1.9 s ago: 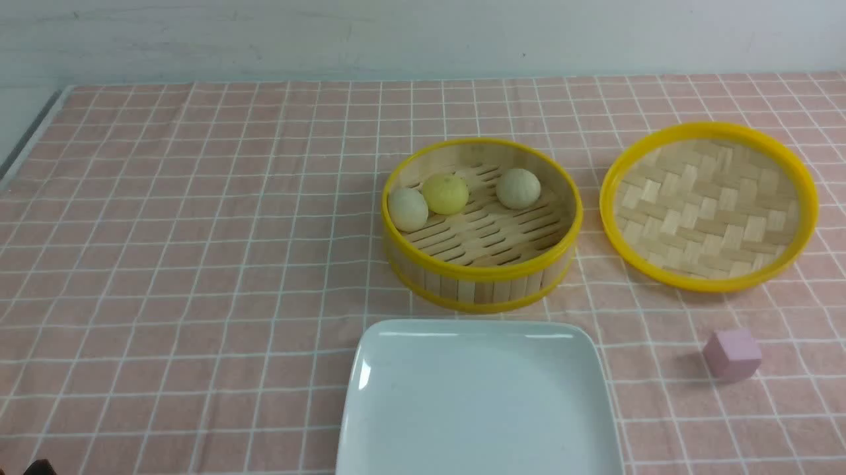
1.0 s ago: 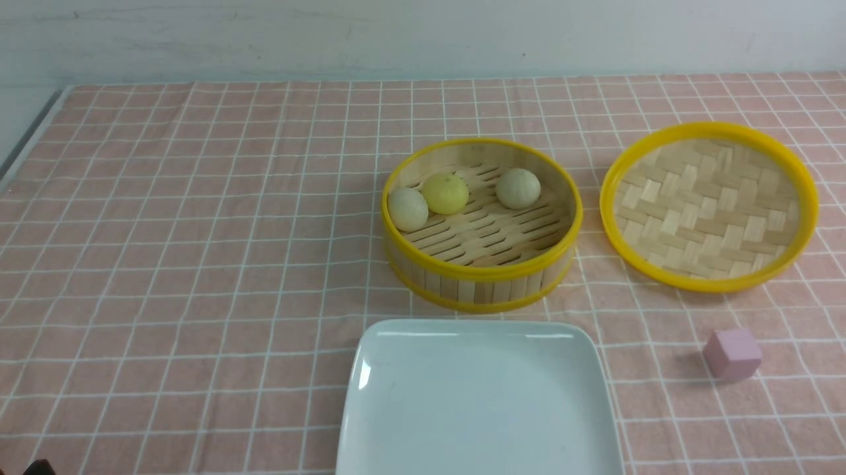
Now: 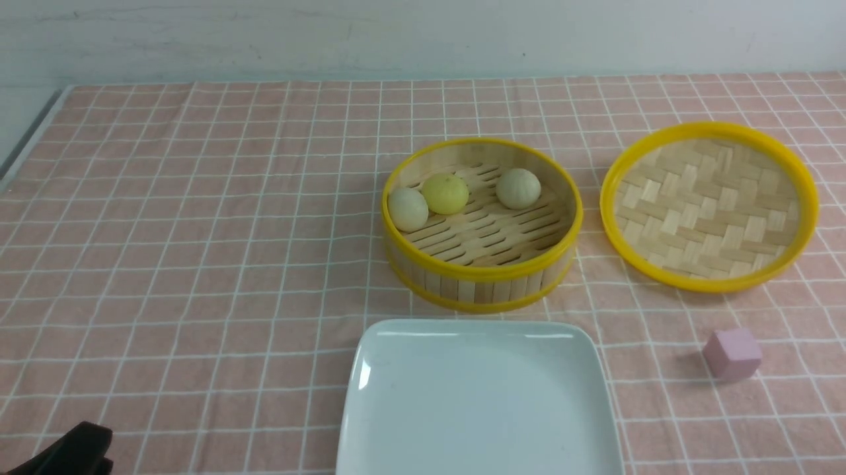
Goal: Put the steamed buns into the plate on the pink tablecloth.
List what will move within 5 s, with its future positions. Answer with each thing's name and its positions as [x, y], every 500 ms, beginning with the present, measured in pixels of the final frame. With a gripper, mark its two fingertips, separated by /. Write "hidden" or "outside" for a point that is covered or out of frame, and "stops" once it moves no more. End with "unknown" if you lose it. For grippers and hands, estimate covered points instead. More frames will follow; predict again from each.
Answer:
white steamed bun: [518, 187] [518, 187] [518, 187] [518, 187] [519, 178] [525, 133] [557, 356] [550, 425] stops
robot's left gripper: [97, 461]/[96, 434] [9, 360]/[10, 359] [105, 462]/[106, 462] [126, 441]/[127, 441] [127, 441]/[130, 440] [121, 454]/[125, 453] [119, 456]/[125, 453] [99, 466]/[125, 458] [173, 373]/[173, 373] [381, 207]/[407, 201] [388, 186]/[428, 192]
robot's right gripper: outside outside [758, 405]/[761, 405] [551, 214]/[575, 206] [499, 180]/[526, 173] [514, 146]/[517, 145] [562, 358]/[567, 356] [537, 388]/[584, 353] outside outside outside

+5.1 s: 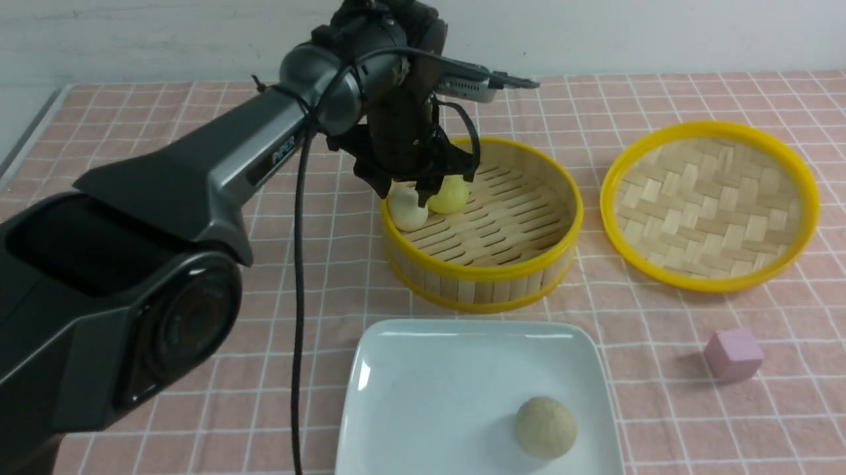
white steamed bun: [407, 208] [411, 214] [416, 113] [420, 302] [434, 386] [423, 401] [416, 402] [415, 402] [415, 402] hidden [415, 402]
yellow steamed bun: [446, 193] [446, 193] [446, 193] [446, 193] [446, 193] [446, 193] [446, 193] [442, 185] [411, 55] [410, 451] hidden
robot's left gripper: [389, 191]/[424, 199] [406, 206]/[413, 207] [423, 105]/[426, 105] [408, 301]/[411, 302] [420, 375]/[445, 375] [459, 187]/[464, 186] [449, 157]/[463, 155] [436, 188]/[465, 188] [409, 36]/[412, 37] [411, 412]/[414, 412] [406, 464]/[416, 465]

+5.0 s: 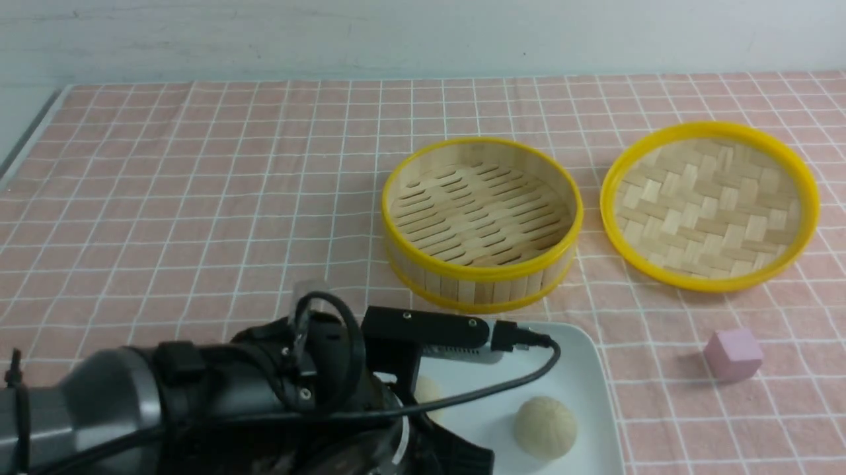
yellow steamed bun: hidden [453, 467] [436, 461] stops
robot's left gripper: [406, 464]/[416, 465] [413, 407]/[454, 414] [406, 412]/[446, 419] [420, 412]/[438, 415] [425, 402]/[426, 402] [374, 323]/[375, 323] [267, 372]/[270, 373] [288, 375]/[291, 376] [112, 349]/[116, 350] [24, 466]/[32, 465] outside

